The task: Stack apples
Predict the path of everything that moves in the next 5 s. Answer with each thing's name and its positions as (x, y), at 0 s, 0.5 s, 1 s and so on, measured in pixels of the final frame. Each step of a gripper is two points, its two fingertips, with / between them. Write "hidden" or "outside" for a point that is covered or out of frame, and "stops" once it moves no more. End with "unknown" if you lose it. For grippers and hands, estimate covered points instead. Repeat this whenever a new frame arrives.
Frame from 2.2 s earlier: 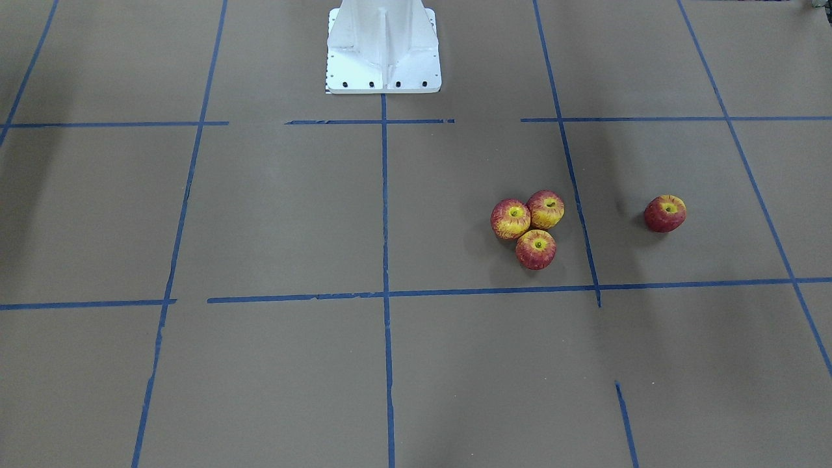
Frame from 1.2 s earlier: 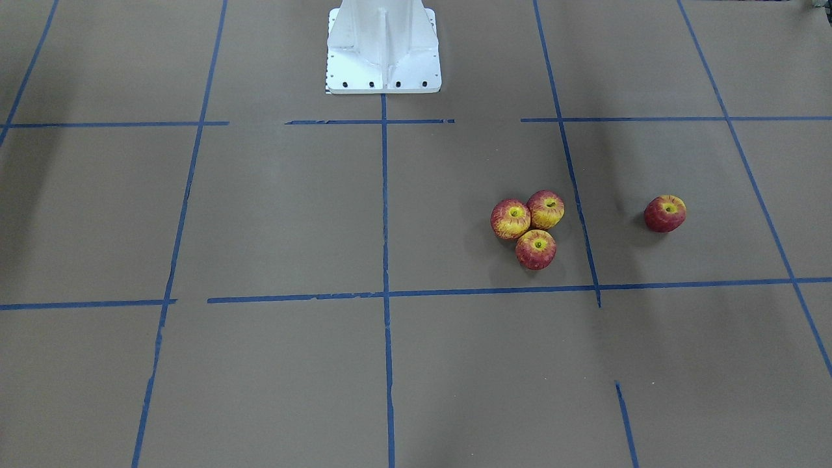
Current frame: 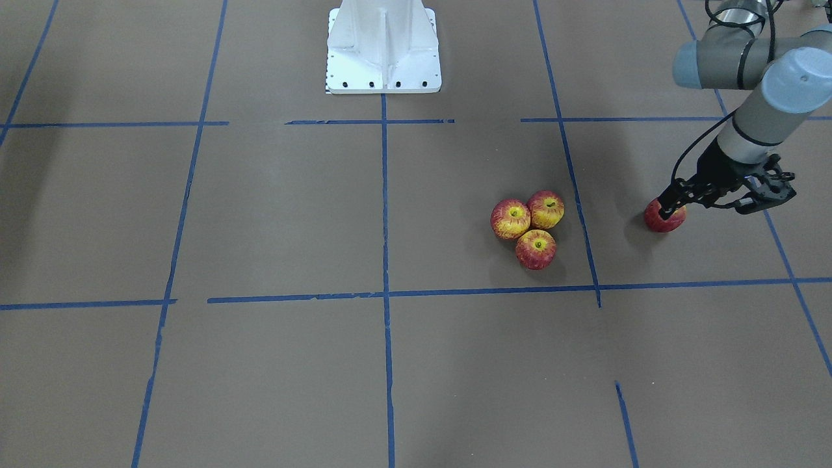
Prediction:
red apple: (664, 213) (664, 213) (664, 213) (664, 213) (661, 211) (635, 197) (608, 197) (579, 202) (551, 207) (542, 209) (540, 210)
robot's left gripper: (703, 205)/(664, 215) (689, 209)/(650, 221) (693, 208)/(654, 220) (684, 208)/(646, 220) (677, 211)/(646, 220) (650, 195)/(619, 202) (582, 201)/(551, 207) (553, 203)/(523, 209) (554, 206)/(523, 213) stops

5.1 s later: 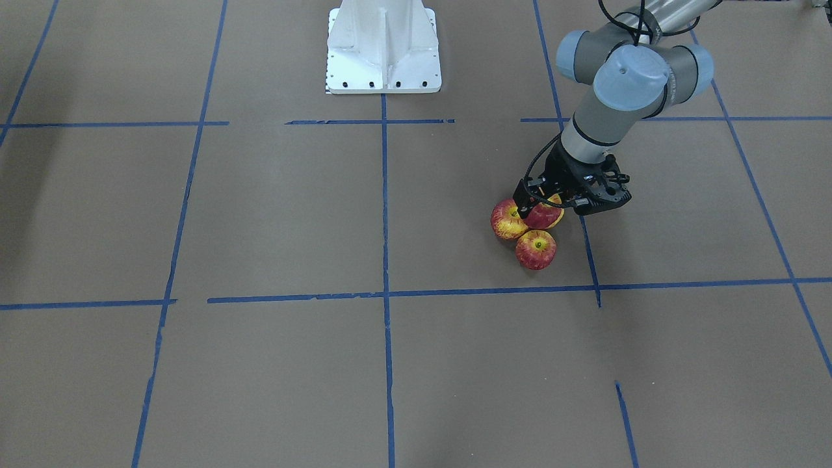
robot's left gripper: (552, 209)/(522, 216) (558, 206)/(520, 214) (586, 204)/(543, 211) (710, 193)/(657, 192) outside/(812, 172) outside outside outside outside outside outside

